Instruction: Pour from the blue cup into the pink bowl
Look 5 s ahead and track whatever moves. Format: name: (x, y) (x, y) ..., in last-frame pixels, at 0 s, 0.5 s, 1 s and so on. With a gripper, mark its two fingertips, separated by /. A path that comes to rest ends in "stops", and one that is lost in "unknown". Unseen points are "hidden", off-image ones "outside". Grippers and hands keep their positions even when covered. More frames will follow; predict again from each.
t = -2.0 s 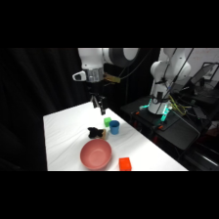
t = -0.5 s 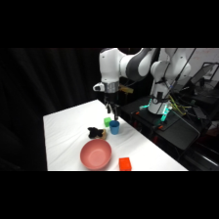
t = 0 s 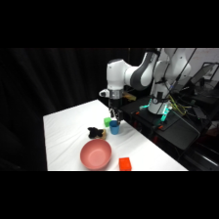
blue cup: (114, 127) (114, 127) (114, 127) (113, 124) (111, 119) (109, 114) (104, 117) (104, 126) (108, 136) (109, 134) (108, 128)
gripper: (112, 117)/(118, 124) (114, 124)/(119, 131) (115, 128)/(120, 135) (116, 132)/(117, 133) (114, 129)/(115, 129) (111, 119)/(112, 119) (107, 119)/(107, 120) (106, 136)/(107, 137) (114, 143)/(115, 144) (113, 133)/(114, 133) (114, 122)/(115, 122)

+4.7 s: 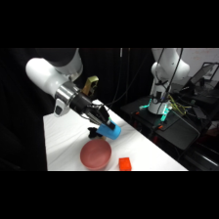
blue cup: (109, 130) (107, 126) (103, 126) (95, 129) (91, 127) (96, 124) (102, 121) (106, 120) (110, 123) (114, 129) (115, 130)
gripper: (114, 128)/(114, 127) (114, 119)/(114, 118) (108, 125)/(108, 125) (100, 129)/(100, 129) (90, 129)/(90, 130) (94, 128)/(94, 128) (102, 122)/(103, 122) (110, 123)/(111, 124) (111, 126)/(111, 127) (116, 132)/(117, 133) (117, 134)/(117, 134)

